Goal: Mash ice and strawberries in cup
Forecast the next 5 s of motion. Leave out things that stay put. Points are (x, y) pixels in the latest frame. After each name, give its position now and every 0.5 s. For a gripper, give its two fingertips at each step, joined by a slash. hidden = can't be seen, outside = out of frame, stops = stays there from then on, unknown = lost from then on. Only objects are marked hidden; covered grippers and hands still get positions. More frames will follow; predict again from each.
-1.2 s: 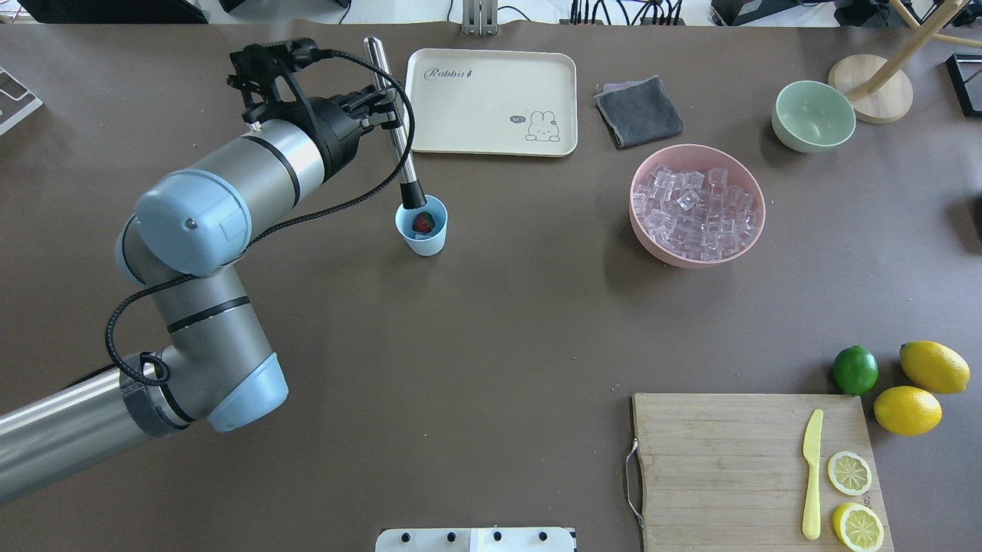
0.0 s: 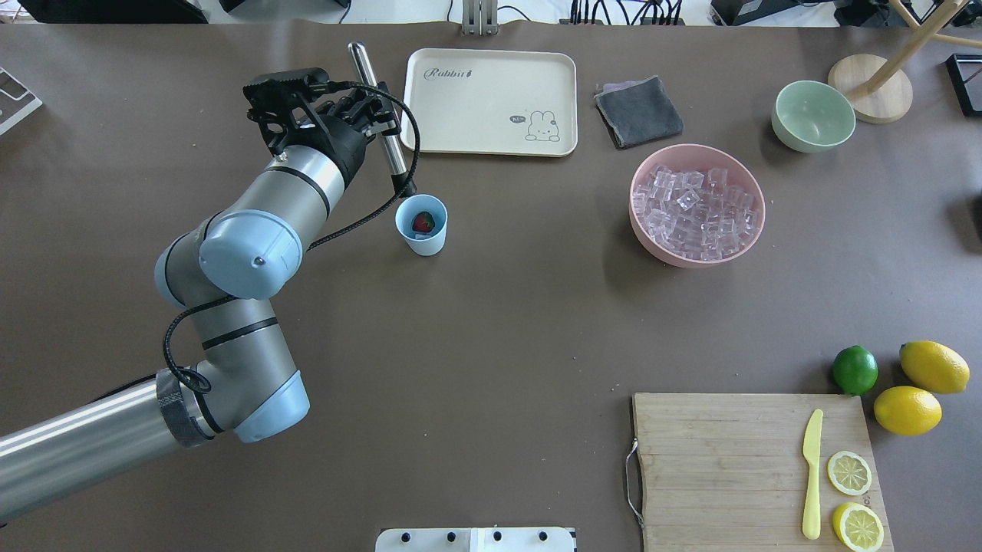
steel muddler with black tip: (382, 120) (390, 141) (396, 160) (399, 156) (399, 136) (399, 129) (403, 150) (409, 167) (409, 162) (374, 114) (273, 87)
robot's left gripper: (367, 90)/(385, 88) (376, 111)/(394, 109) (384, 130)/(401, 128) (388, 141)/(406, 141) (395, 112)/(414, 113) (386, 95)/(405, 95) (392, 122)/(410, 122) (400, 138)/(417, 139) (401, 138)/(419, 139) (375, 69)/(394, 69) (267, 46)/(284, 46)

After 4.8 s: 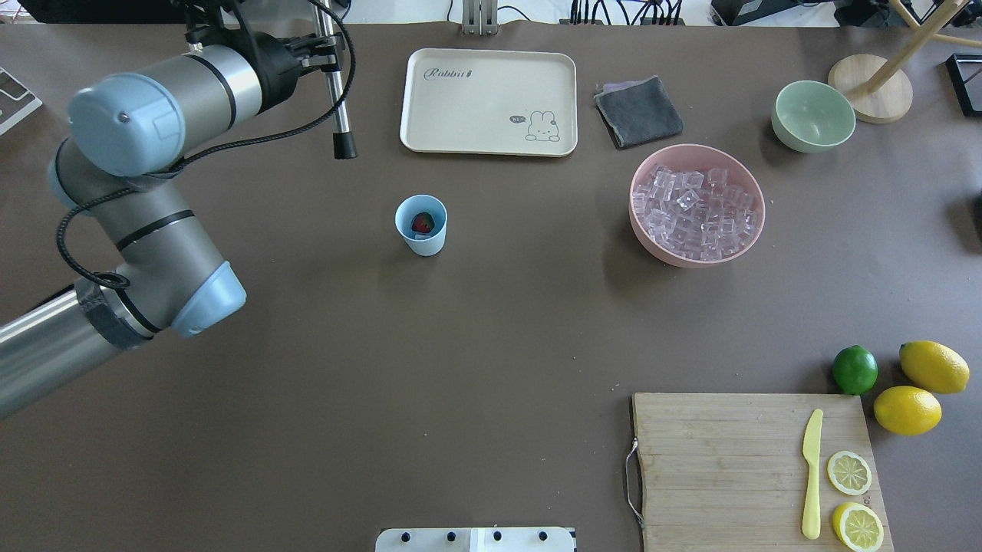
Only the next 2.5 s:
steel muddler with black tip: (334, 77) (192, 113) (87, 193) (61, 234) (86, 245) (86, 245)
robot's left gripper: (324, 41)/(341, 41) (180, 79)/(196, 78) (90, 164)/(106, 165) (65, 205)/(80, 208) (61, 174)/(102, 176) outside

